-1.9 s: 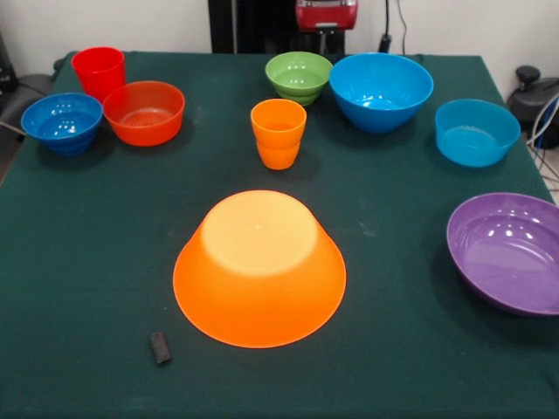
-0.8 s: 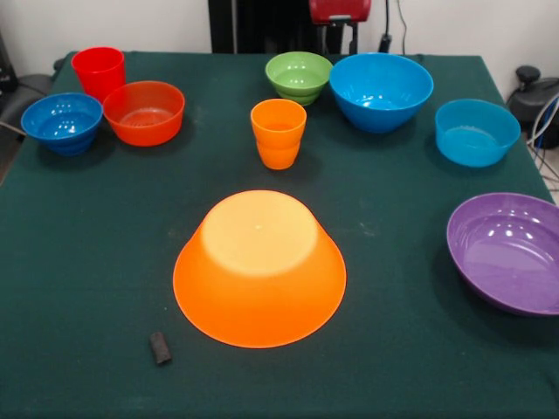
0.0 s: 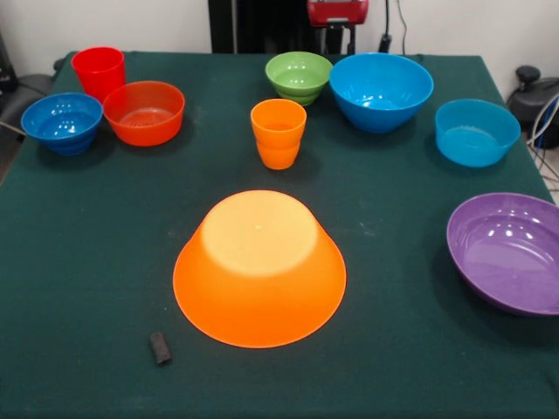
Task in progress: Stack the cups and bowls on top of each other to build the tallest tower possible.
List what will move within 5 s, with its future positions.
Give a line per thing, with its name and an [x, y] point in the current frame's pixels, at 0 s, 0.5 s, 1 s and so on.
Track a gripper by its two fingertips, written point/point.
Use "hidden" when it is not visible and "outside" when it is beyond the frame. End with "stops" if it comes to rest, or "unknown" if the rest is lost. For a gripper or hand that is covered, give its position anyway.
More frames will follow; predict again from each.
gripper: [349, 62]/[327, 62] [349, 62]/[327, 63] [351, 63]/[328, 65] [353, 73]/[330, 75] [353, 76]/[329, 78] [352, 77]/[329, 79] [346, 73]/[323, 74] [338, 50]/[315, 49] [337, 38]/[312, 37] [346, 40]/[321, 39] [352, 42]/[328, 41]

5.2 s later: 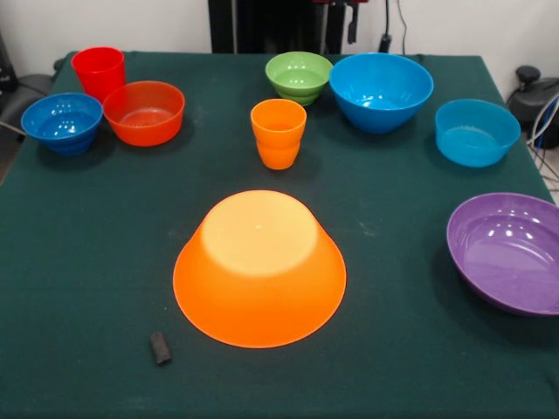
gripper: [350, 42]/[326, 41] [350, 45]/[326, 44] [351, 48]/[327, 48] [354, 51]/[329, 50] [353, 63]/[327, 62] [348, 81]/[322, 80] [350, 94]/[323, 93] [348, 103]/[322, 102] [348, 106]/[333, 105] [346, 103]/[343, 102] [346, 102]/[344, 102]

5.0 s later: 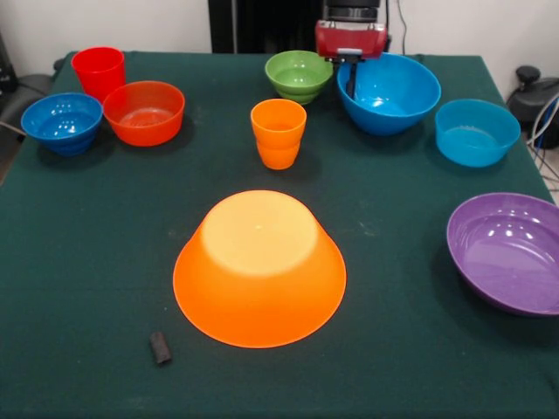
large blue bowl: [389, 93] [379, 100] [360, 107] stops
gripper: [346, 102]/[344, 102] [338, 93]/[338, 93] [329, 65]/[329, 65] [334, 37]/[334, 37] [350, 24]/[350, 24] [376, 32]/[376, 32] [373, 34]/[373, 34] [363, 39]/[363, 39] [343, 43]/[343, 43] [337, 34]/[337, 34] [333, 31]/[333, 31]

